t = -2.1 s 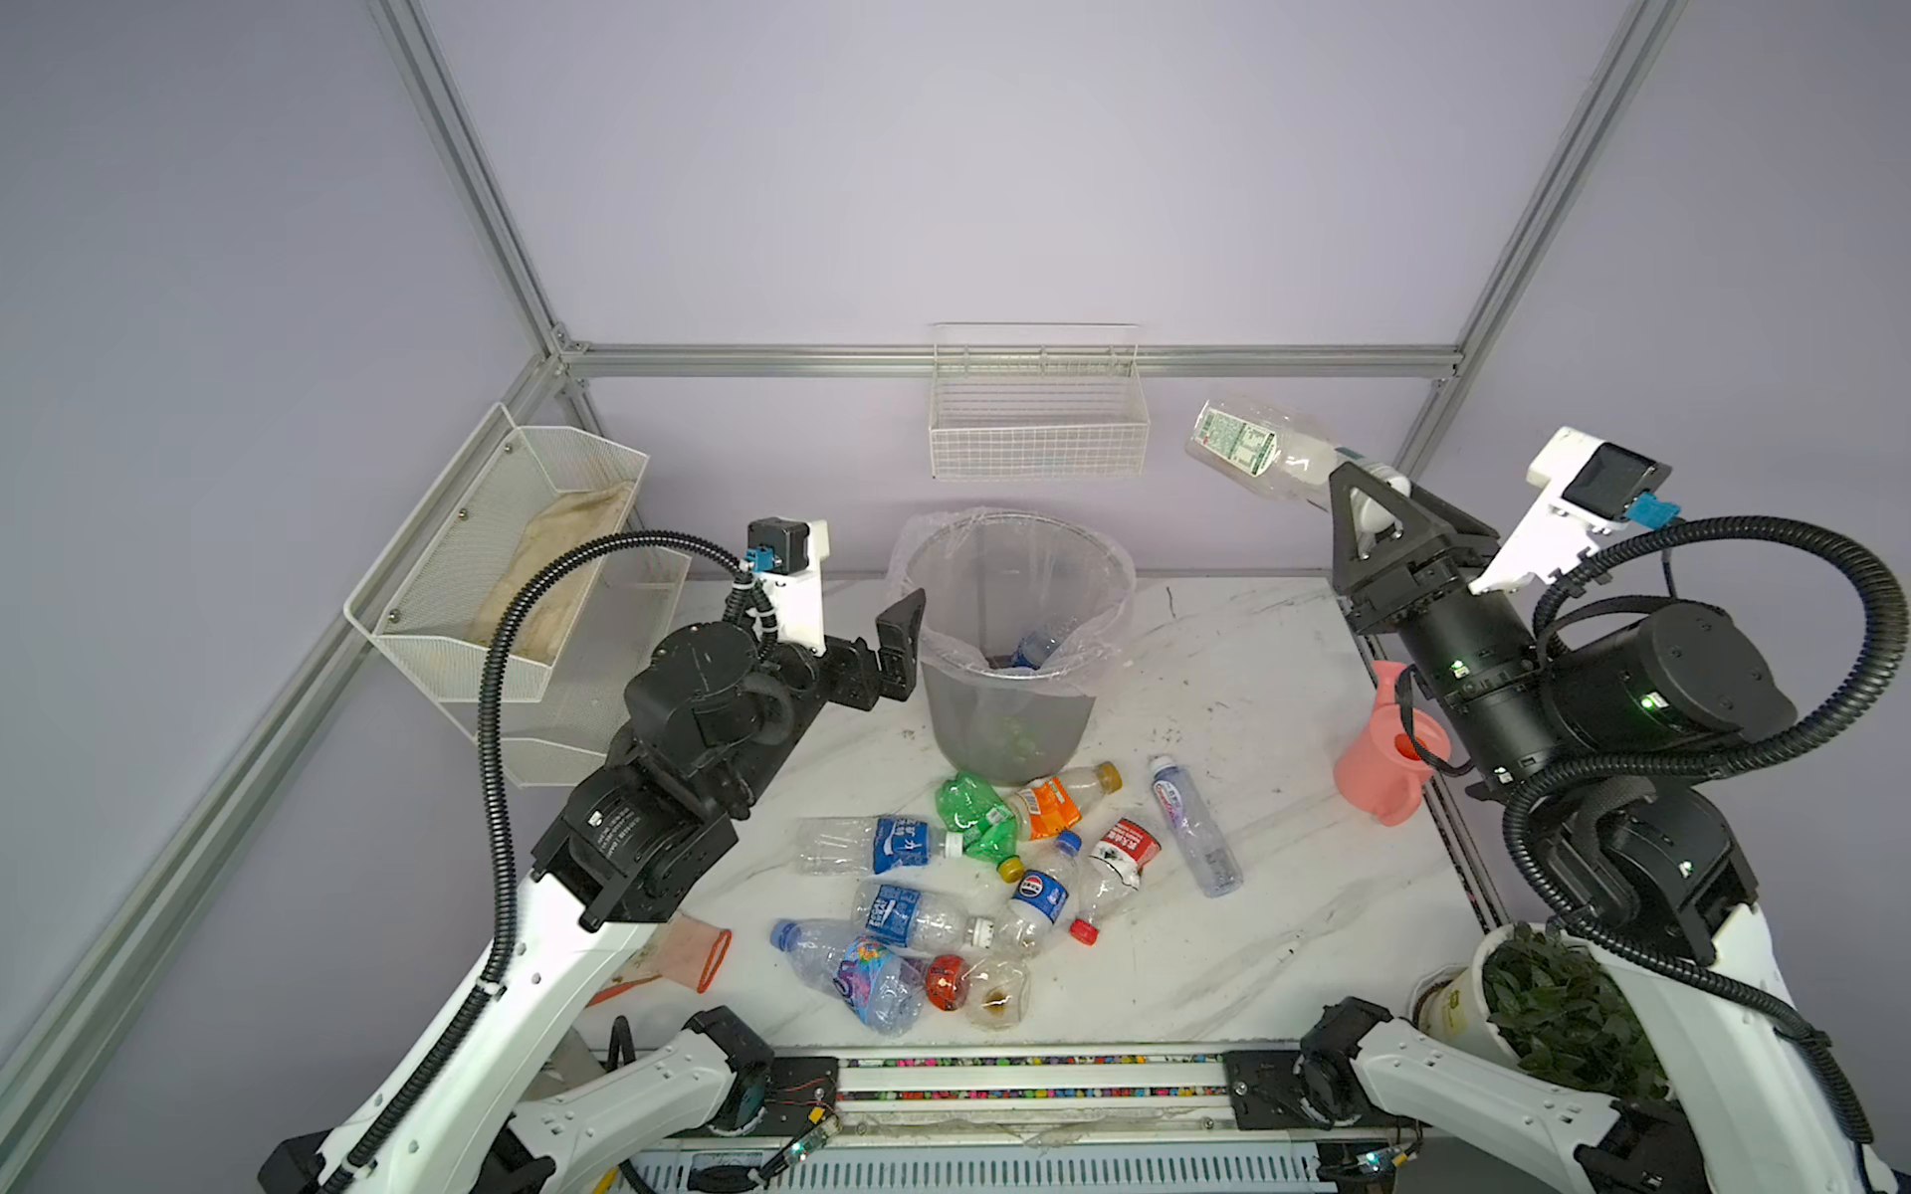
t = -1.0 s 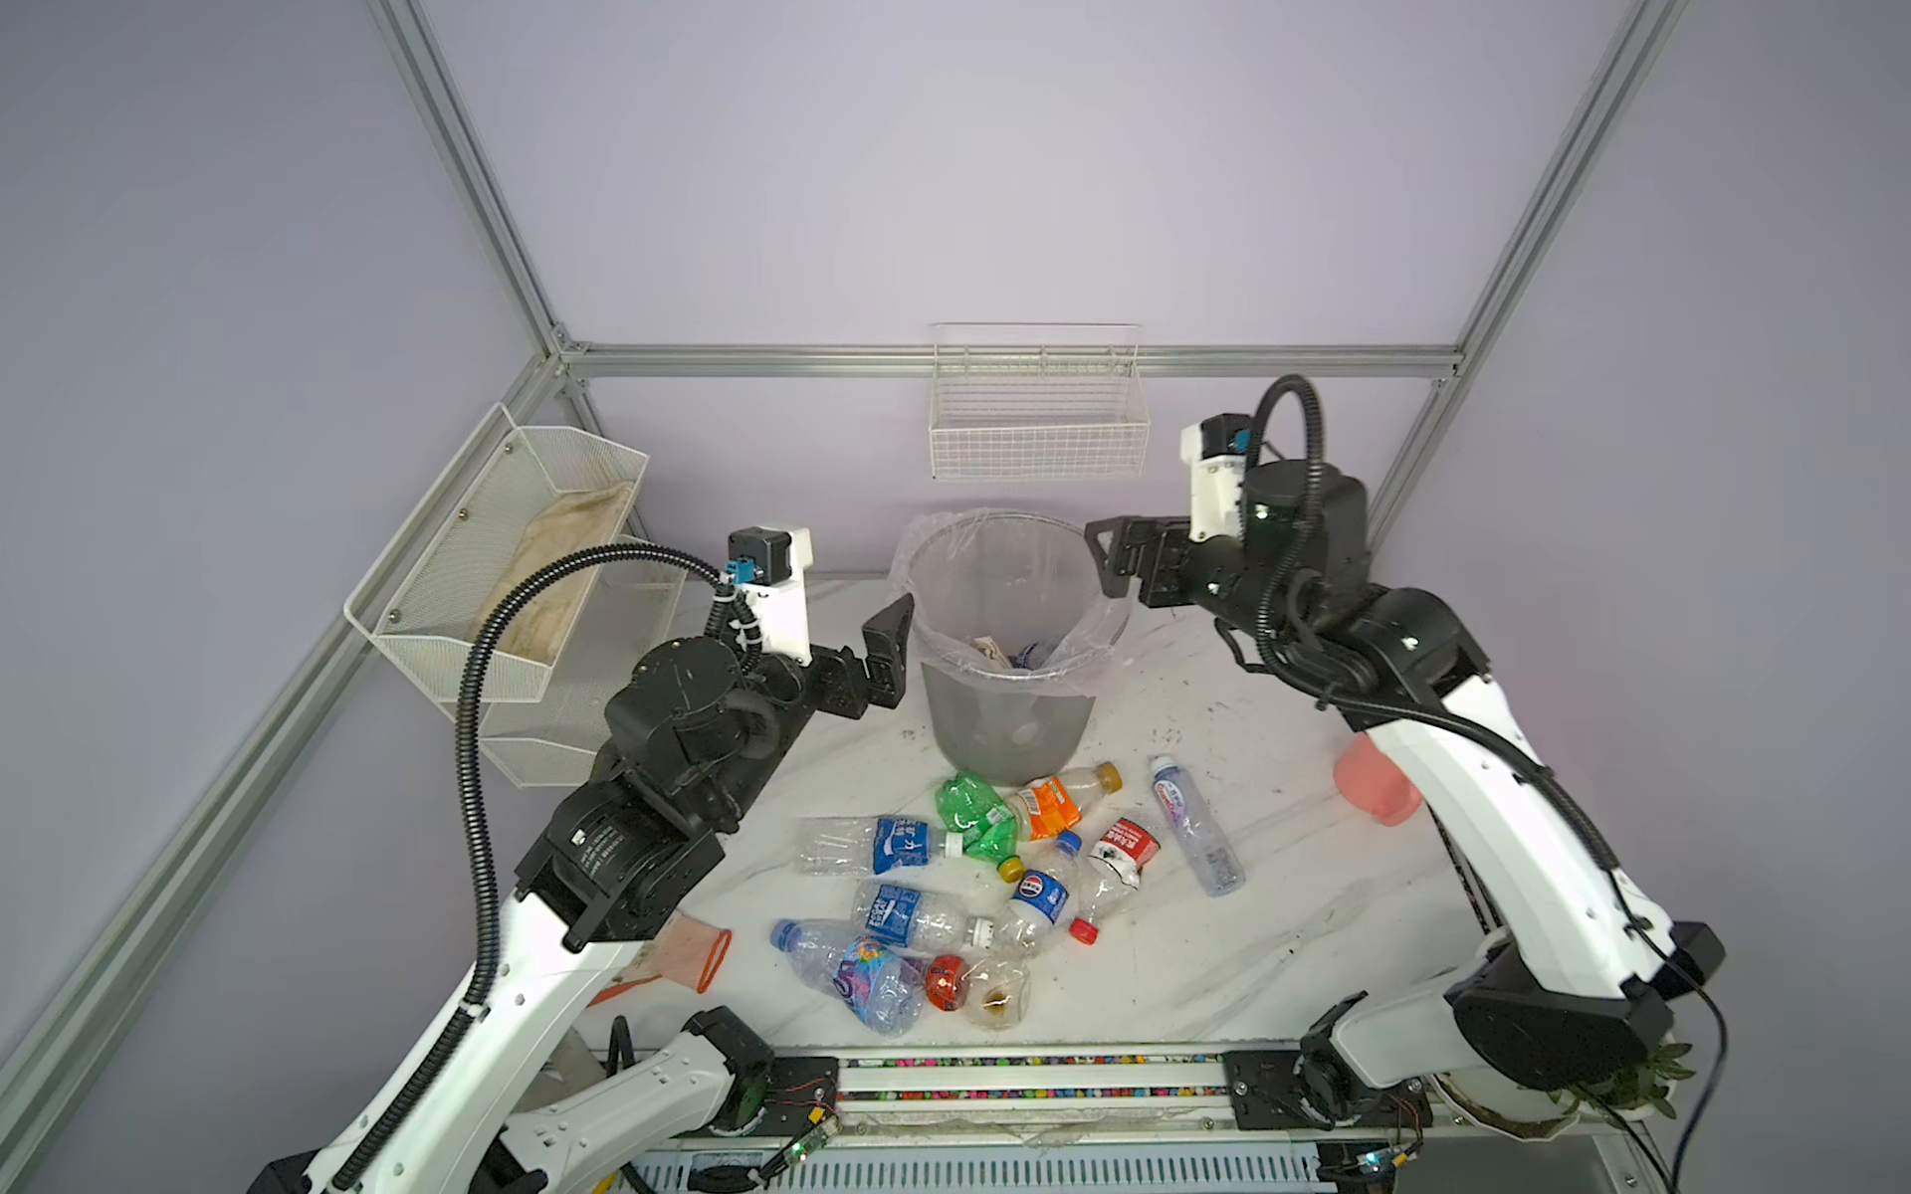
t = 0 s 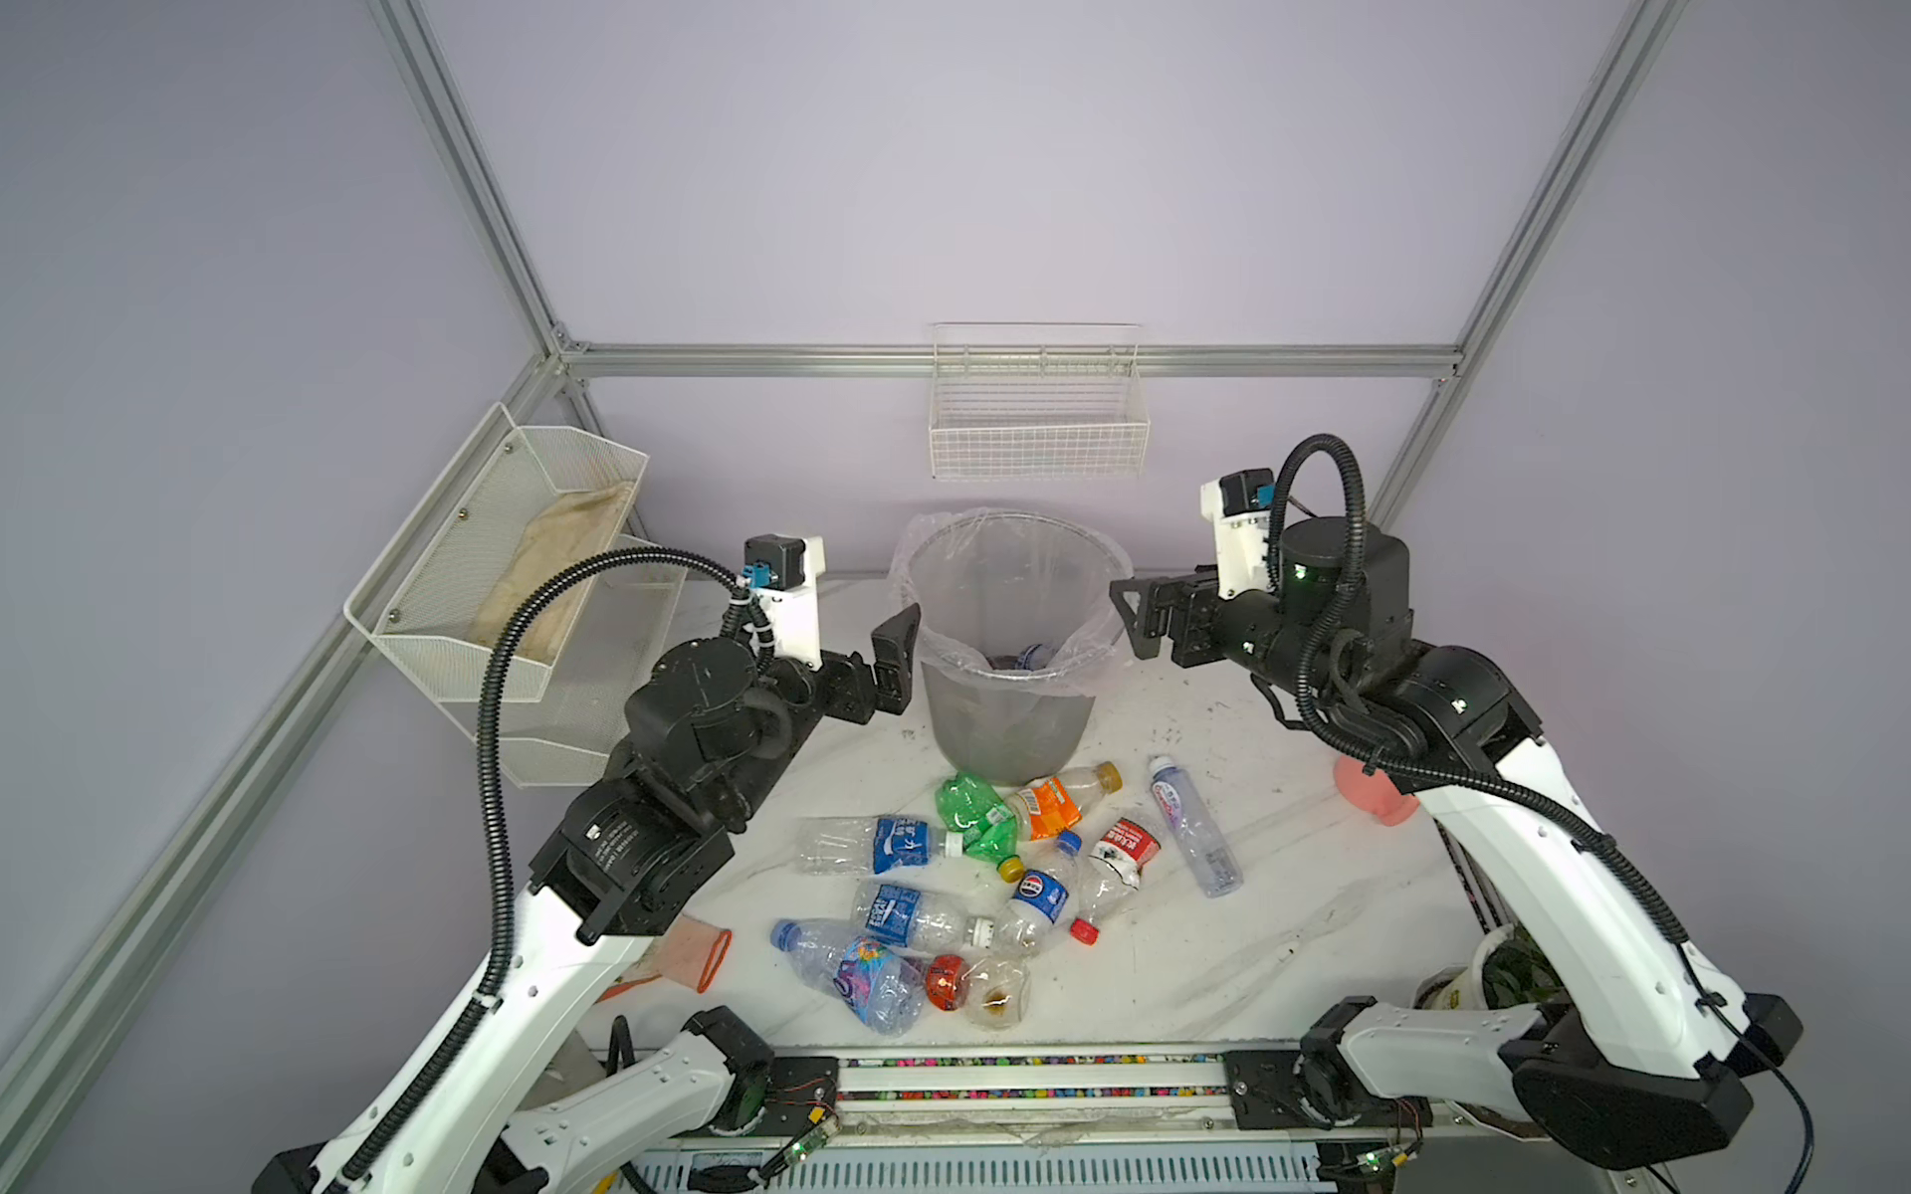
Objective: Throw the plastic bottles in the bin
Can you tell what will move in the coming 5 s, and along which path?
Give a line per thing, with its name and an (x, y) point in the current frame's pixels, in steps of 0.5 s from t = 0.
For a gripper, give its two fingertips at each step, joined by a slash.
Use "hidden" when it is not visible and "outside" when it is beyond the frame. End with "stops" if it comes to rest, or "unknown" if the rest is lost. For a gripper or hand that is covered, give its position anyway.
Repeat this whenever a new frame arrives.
blue-capped bottle with colorful label: (854, 973) (854, 973) (854, 973) (852, 973) (842, 969) (827, 965) (838, 885) (894, 685) (1050, 480) (1109, 421) (1132, 407)
robot's left gripper: (816, 588)/(916, 608) (731, 638)/(807, 611) (724, 677)/(749, 625) (715, 679)/(735, 629) (718, 690)/(745, 643) (719, 696)/(748, 649) (718, 696)/(749, 650) (717, 695)/(748, 650) (718, 695)/(750, 650) (773, 692)/(814, 660) (841, 680)/(897, 673)
robot's right gripper: (1110, 590)/(1191, 574) (1039, 676)/(1105, 638) (910, 858)/(961, 791) (864, 973)/(904, 910) (861, 1012)/(889, 963) (857, 992)/(874, 964) (857, 942)/(873, 917) (894, 758)/(914, 734) (1075, 552)/(1104, 536) (1106, 525)/(1135, 512) (1123, 517)/(1151, 505)

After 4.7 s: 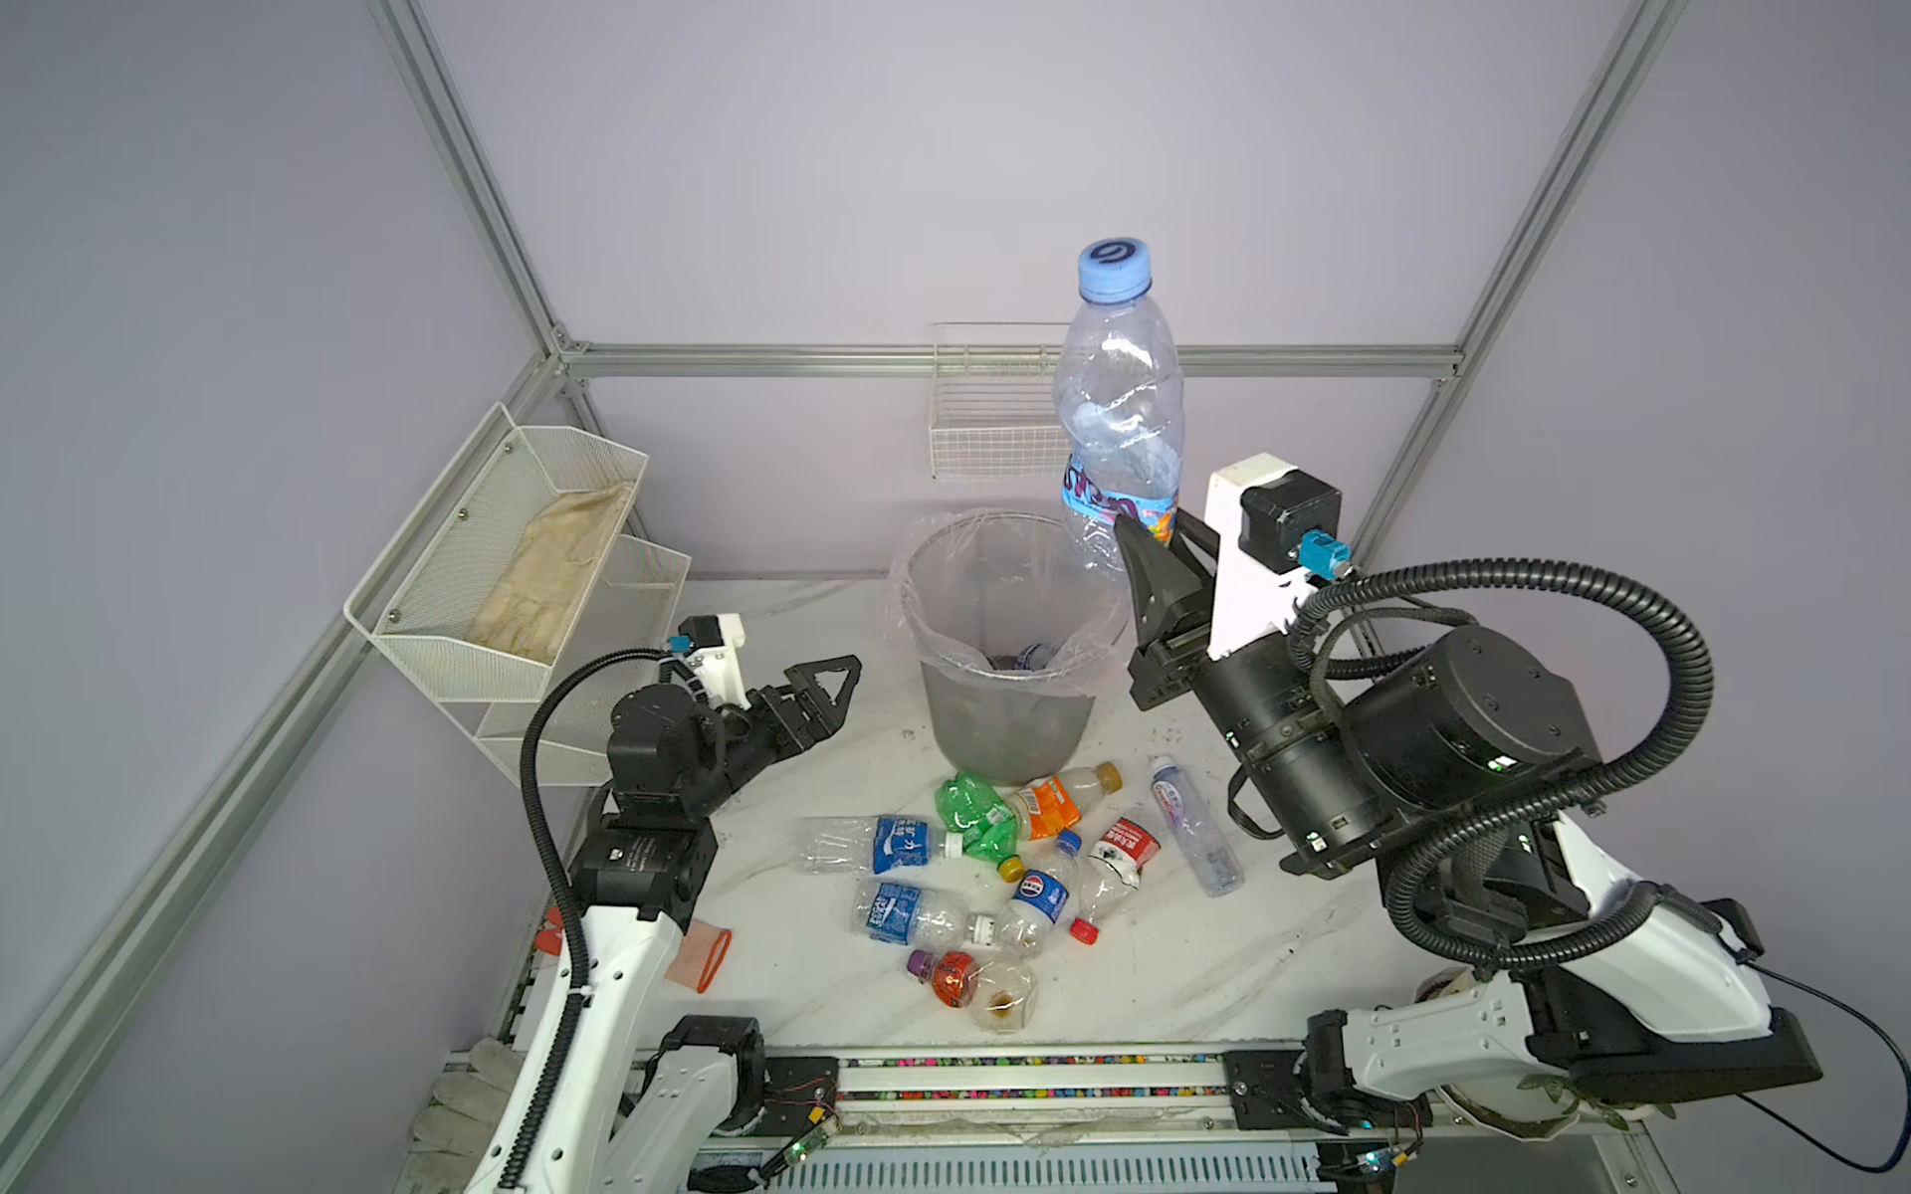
blue-capped bottle with colorful label: (1120, 412) (1141, 403) (1018, 436) (1012, 648) stops
robot's left gripper: (808, 685)/(856, 663) (845, 681)/(904, 677) (838, 687)/(900, 685) (833, 692)/(897, 690) (832, 692)/(897, 690) (840, 695)/(905, 694) (870, 716)/(939, 724) (951, 801)/(1016, 849) (1012, 920)/(1058, 1003) (1005, 960)/(1039, 1047) (1001, 968)/(1034, 1049)
robot's right gripper: (1113, 522)/(1142, 509) (1131, 506)/(1158, 495) (1027, 512)/(1051, 504) (1031, 507)/(1126, 483) (1019, 532)/(1110, 506) (1024, 542)/(1114, 518) (1039, 576)/(1128, 557) (1054, 567)/(1145, 551) (1075, 555)/(1167, 542) (1081, 567)/(1174, 552) (1079, 580)/(1169, 564)

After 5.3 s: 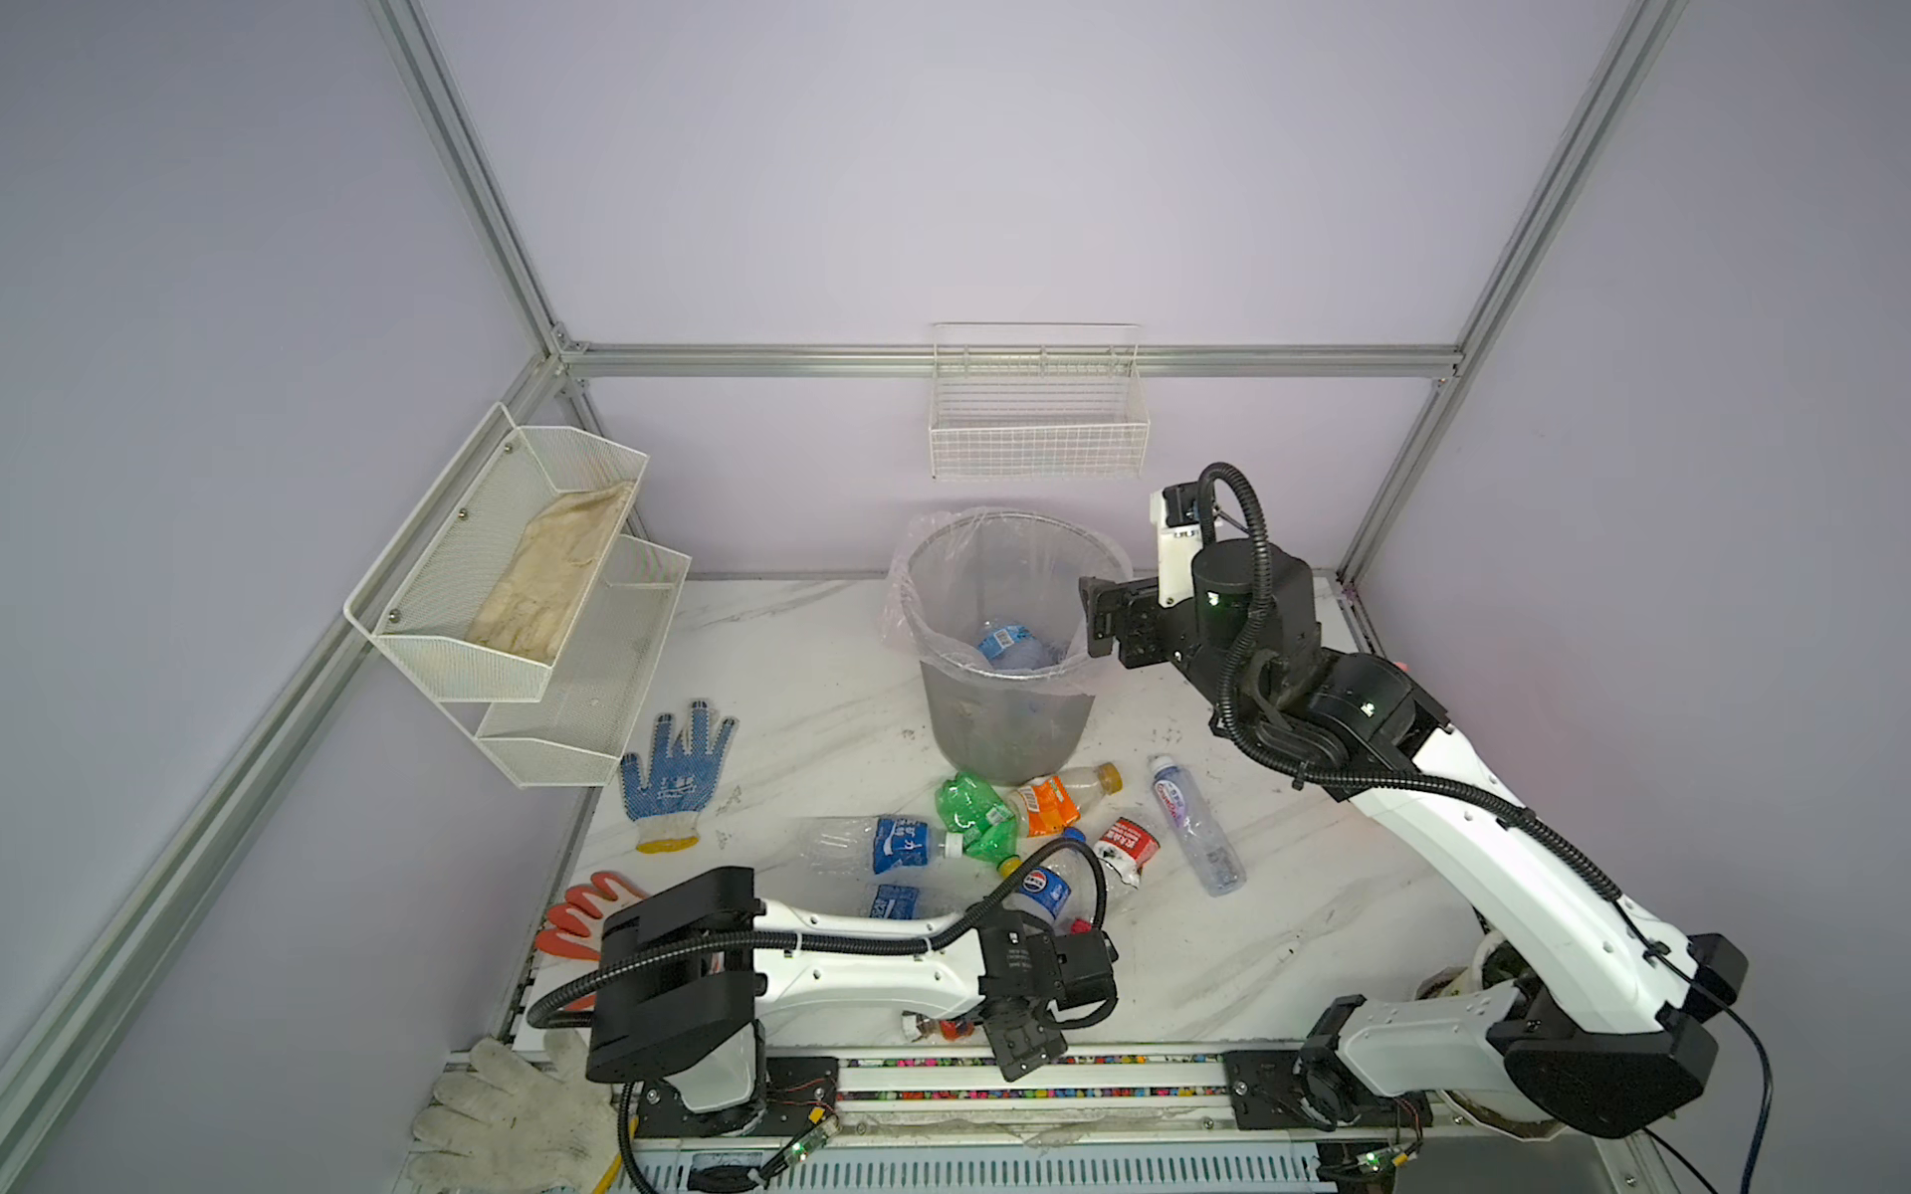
purple-capped bottle with red label: (970, 1015) (973, 1027) (970, 1006) hidden (1021, 555) (991, 409) (964, 387) (978, 426) (987, 588) (988, 621) (988, 621)
robot's left gripper: (997, 971)/(1030, 1046) (995, 986)/(1019, 1038) (1020, 925)/(1043, 980) (1064, 757)/(1103, 809) (1019, 501)/(1081, 543) (992, 362)/(1062, 405) (959, 332)/(1031, 368) (983, 409)/(1042, 432) (959, 453)/(1045, 479) (898, 426)/(993, 459) (873, 498)/(966, 525)
robot's right gripper: (1082, 582)/(1173, 566) (1092, 578)/(1183, 564) (1099, 575)/(1191, 562) (1168, 543)/(1265, 548) (1152, 601)/(1236, 605) (1156, 607)/(1239, 611) (1157, 606)/(1240, 610) (1156, 604)/(1240, 608) (1168, 600)/(1252, 605) (1161, 601)/(1244, 607) (1157, 623)/(1238, 636)

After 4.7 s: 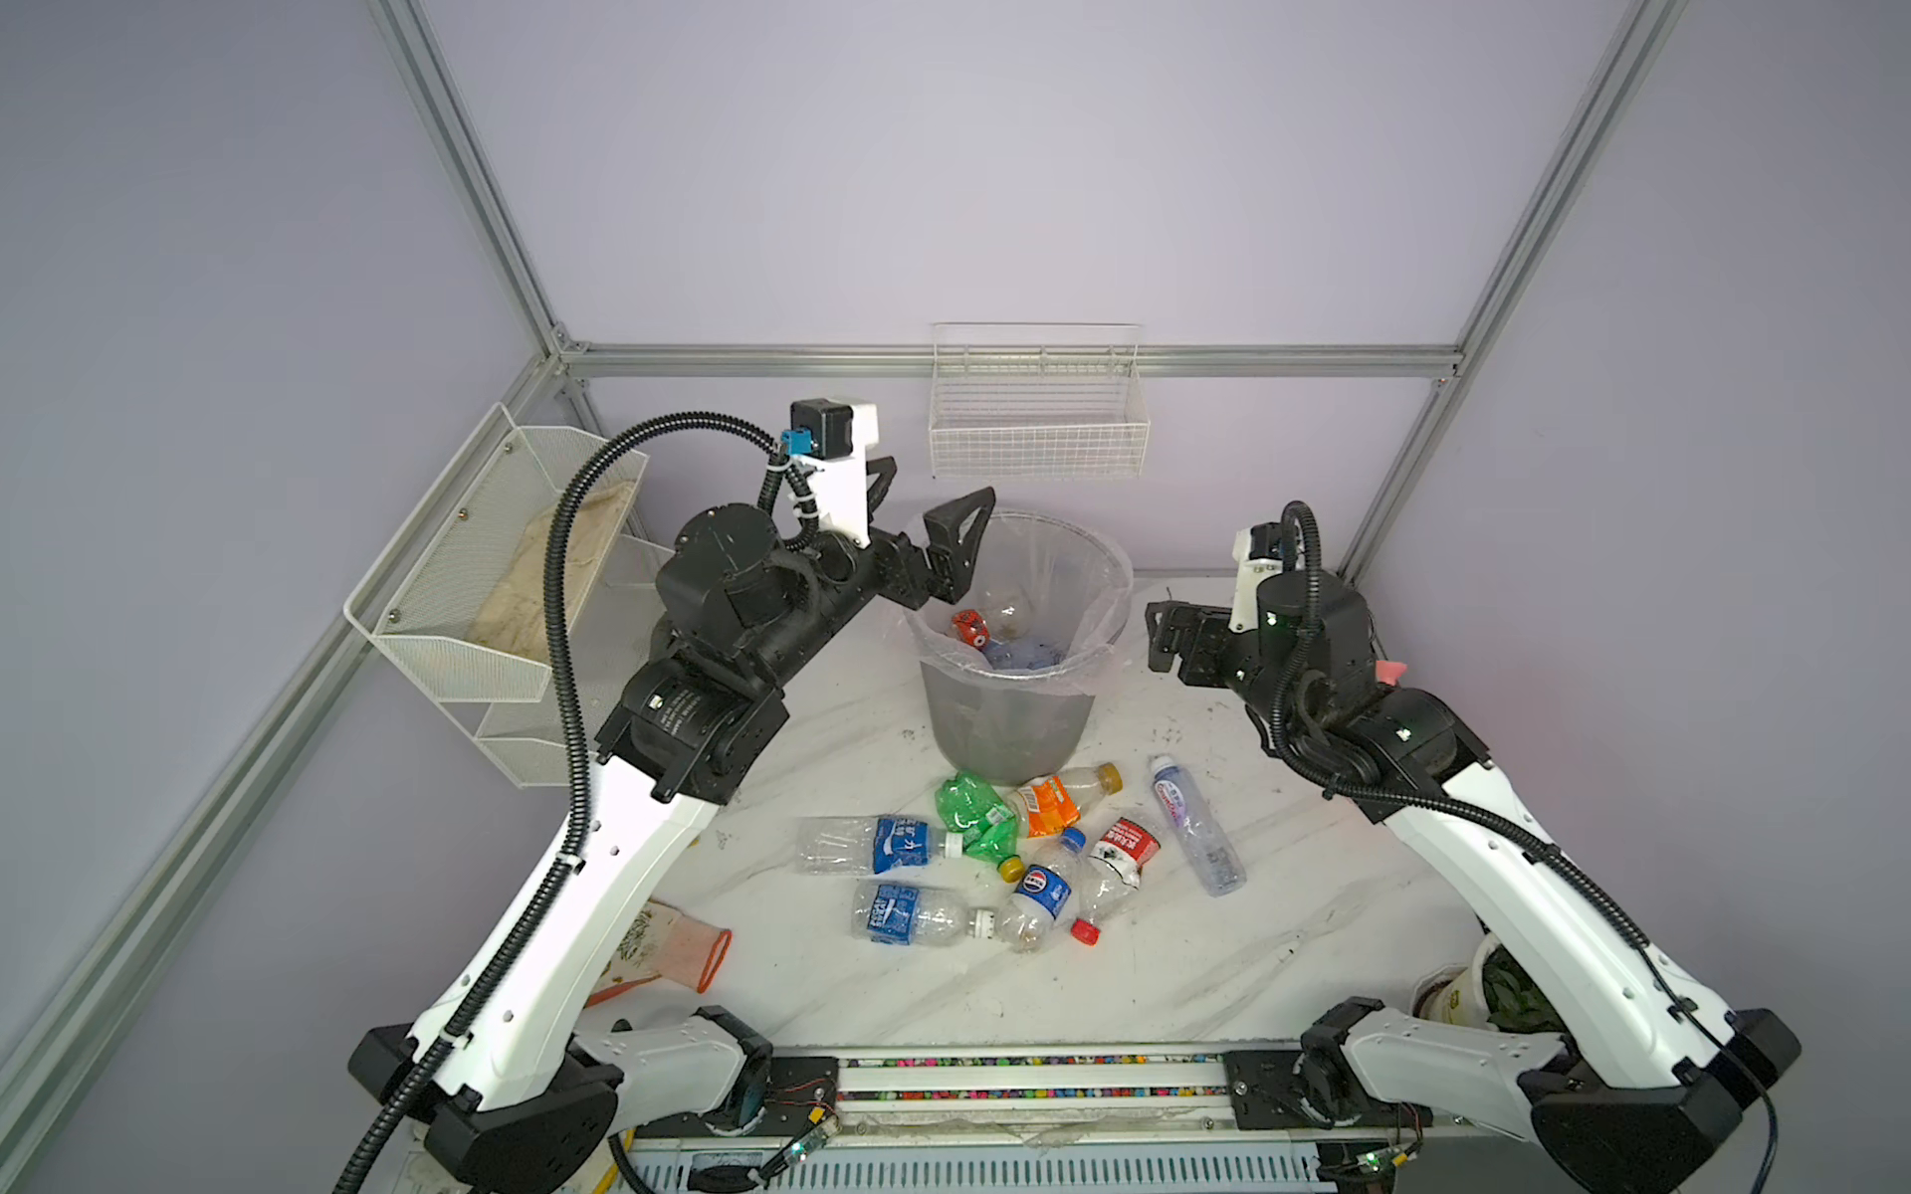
slim white-capped water bottle: (1194, 824) (1194, 824) (1194, 824) (1193, 827) (1192, 829) (1190, 825) (1188, 815) (1217, 740) (1245, 666) (1275, 573) (1287, 478)
robot's left gripper: (896, 464)/(989, 493) (863, 528)/(953, 553) (861, 581)/(948, 600) (857, 613)/(941, 628) (852, 629)/(935, 642) (840, 634)/(924, 646) (831, 642)/(915, 653) (833, 641)/(917, 652) (831, 641)/(915, 652) (830, 639)/(914, 651) (857, 620)/(939, 632)
robot's right gripper: (1150, 608)/(1231, 616) (1169, 634)/(1248, 652) (1157, 707)/(1233, 727) (1156, 776)/(1230, 798) (1155, 801)/(1213, 818) (1167, 812)/(1206, 821) (1174, 800)/(1203, 806) (1186, 725)/(1214, 733) (1220, 644)/(1248, 652) (1254, 545)/(1281, 551) (1260, 447)/(1285, 452)

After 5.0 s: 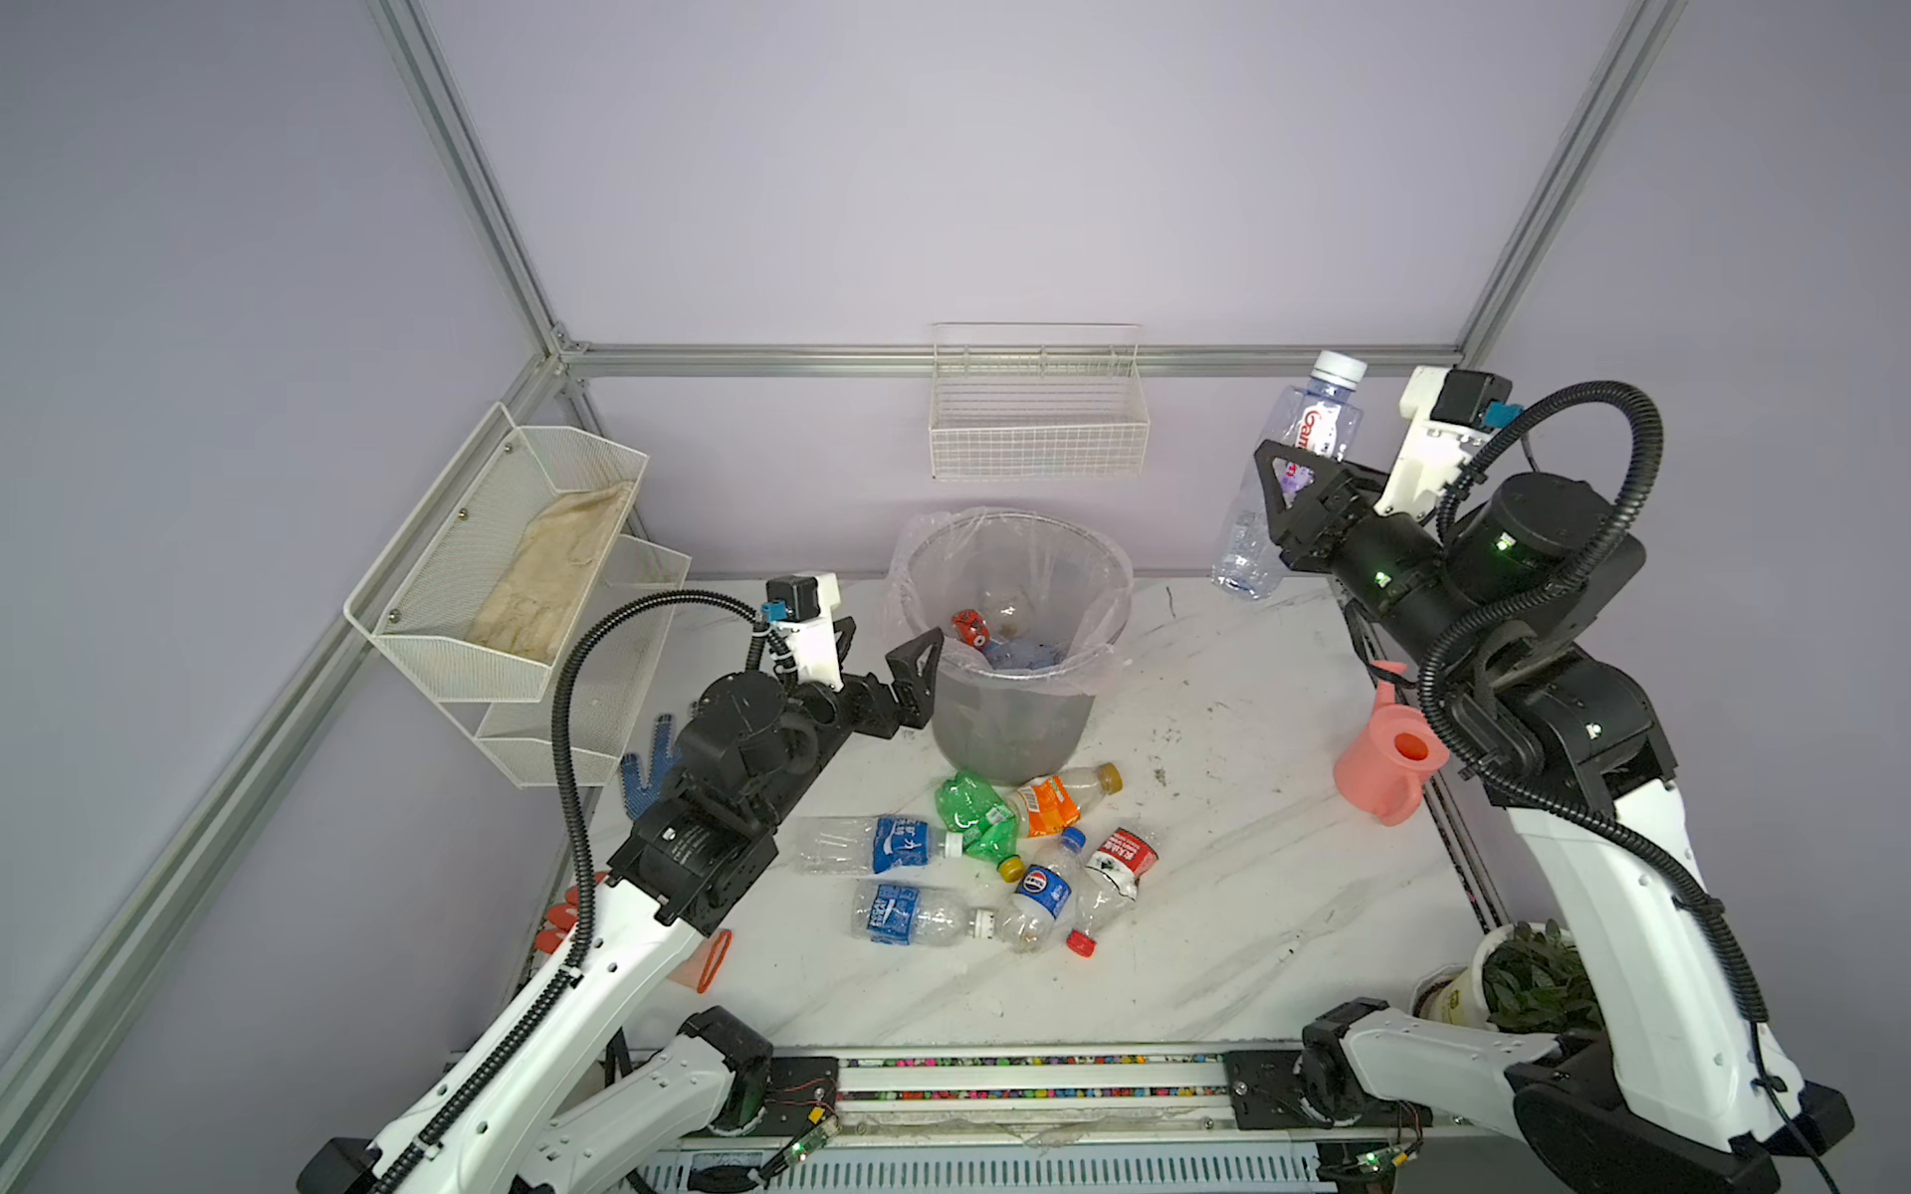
slim white-capped water bottle: (1287, 478) (1254, 415) (1245, 413) (1243, 408) (1230, 419) (1211, 426) (1166, 447) (1099, 499) (1009, 606) (1019, 598) (1027, 591)
robot's left gripper: (857, 620)/(939, 632) (900, 611)/(977, 622) (859, 618)/(941, 633) (832, 656)/(915, 672) (821, 666)/(903, 680) (821, 670)/(901, 682) (829, 677)/(908, 689) (827, 677)/(907, 689) (819, 681)/(900, 694) (848, 689)/(926, 704) (990, 784)/(1059, 828)
robot's right gripper: (1260, 447)/(1285, 452) (1223, 390)/(1246, 395) (1222, 380)/(1244, 384) (1208, 384)/(1229, 387) (1222, 392)/(1243, 393) (1238, 396)/(1258, 396) (1132, 430)/(1152, 431) (1047, 464)/(1069, 463) (1025, 462)/(1104, 457) (1040, 484)/(1119, 478) (1100, 452)/(1182, 447)

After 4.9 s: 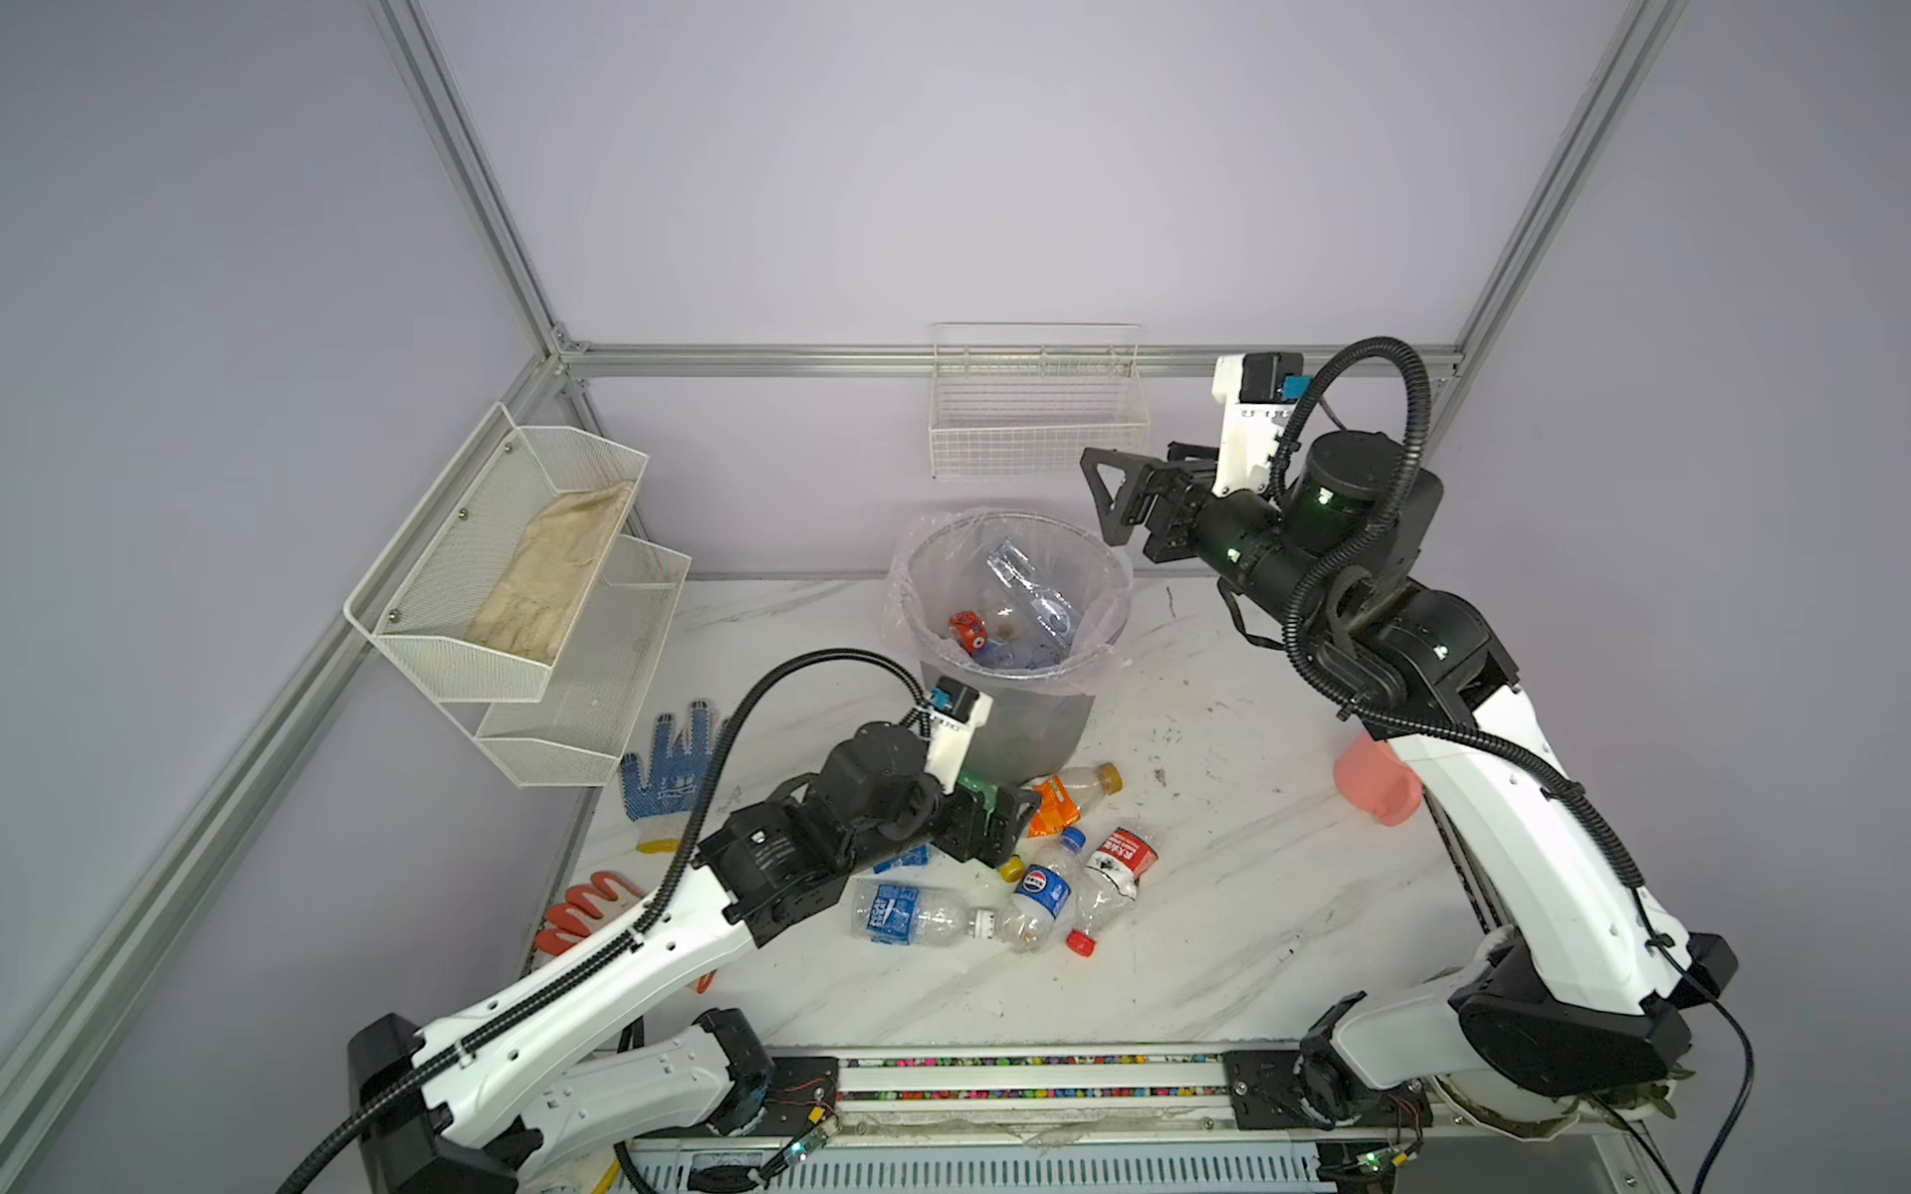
red-capped cola bottle: (1111, 884) (1111, 884) (1111, 884) (1111, 886) (1120, 890) (1132, 878) (1141, 806) (1090, 695) (927, 570) (864, 548) (946, 495)
robot's left gripper: (967, 761)/(1039, 800) (1047, 825)/(1110, 872) (1105, 836)/(1161, 878) (1105, 861)/(1153, 906) (1116, 881)/(1139, 908) (1129, 863)/(1149, 886) (1147, 783)/(1168, 806) (1100, 658)/(1127, 683) (934, 540)/(969, 559) (855, 528)/(893, 544) (934, 477)/(972, 491)
robot's right gripper: (1085, 456)/(1166, 450) (1166, 432)/(1254, 435) (1195, 440)/(1288, 446) (1191, 451)/(1285, 457) (1182, 461)/(1276, 467) (1202, 460)/(1297, 468) (1349, 446)/(1446, 479) (1320, 469)/(1418, 501) (1261, 496)/(1358, 517) (1237, 516)/(1333, 533) (1218, 524)/(1312, 537)

